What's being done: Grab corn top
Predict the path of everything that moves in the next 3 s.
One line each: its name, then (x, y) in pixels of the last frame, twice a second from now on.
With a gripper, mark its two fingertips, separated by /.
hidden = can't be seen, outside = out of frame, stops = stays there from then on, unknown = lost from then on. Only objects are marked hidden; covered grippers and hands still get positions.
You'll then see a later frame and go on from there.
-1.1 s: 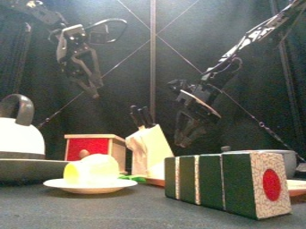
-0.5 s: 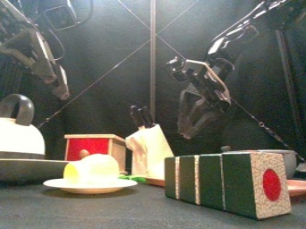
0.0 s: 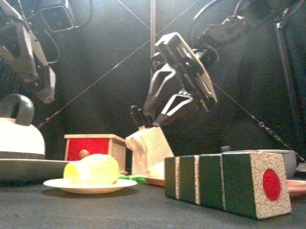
left gripper: (31, 81)/(48, 102) (24, 65)/(43, 88) (22, 71)/(41, 92) (20, 75)/(39, 96) (19, 76)/(38, 97) (18, 78)/(38, 98) (17, 78)/(37, 99)
right gripper: (147, 117)/(155, 125) (92, 112)/(121, 137) (72, 139)/(120, 162) (72, 155)/(122, 172) (78, 159)/(123, 174) (84, 162)/(124, 175) (89, 165)/(125, 176)

